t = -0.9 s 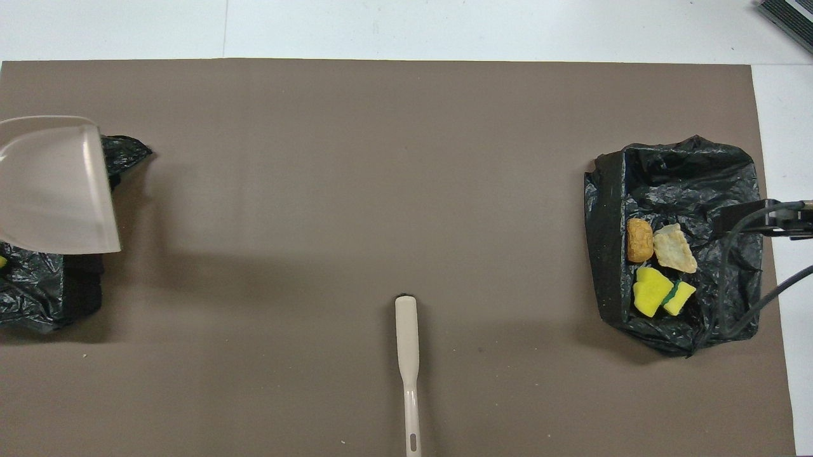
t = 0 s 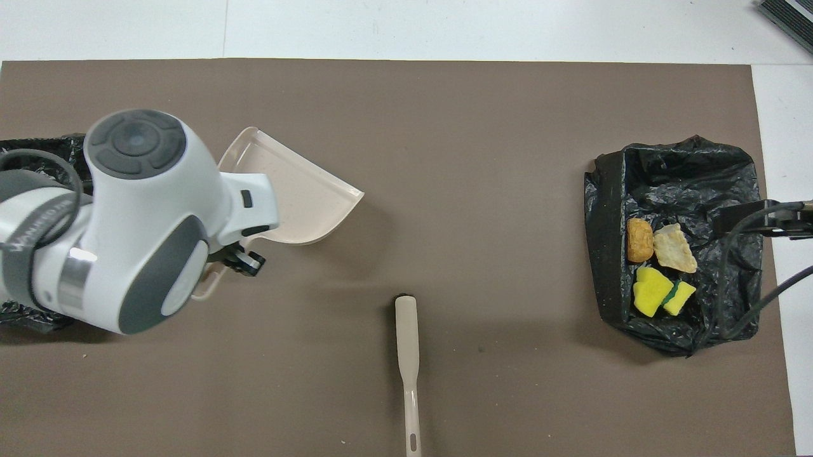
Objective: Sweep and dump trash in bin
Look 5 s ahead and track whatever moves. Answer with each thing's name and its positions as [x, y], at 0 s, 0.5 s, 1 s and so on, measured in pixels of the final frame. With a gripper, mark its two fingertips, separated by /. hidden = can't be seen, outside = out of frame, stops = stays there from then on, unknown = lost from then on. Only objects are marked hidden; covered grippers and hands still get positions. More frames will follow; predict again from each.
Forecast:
beige dustpan: [282, 199] [376, 216] [407, 216] [419, 212] stops
robot's left gripper: [240, 264]/[223, 255] [379, 282]/[362, 279] [419, 267]/[404, 267] [421, 237]/[376, 237] [355, 193]/[304, 192] [265, 178]/[213, 173] [162, 165]/[110, 161] [96, 180]/[36, 174] [66, 219]/outside [75, 237]/[7, 234] [80, 236]/[12, 231]

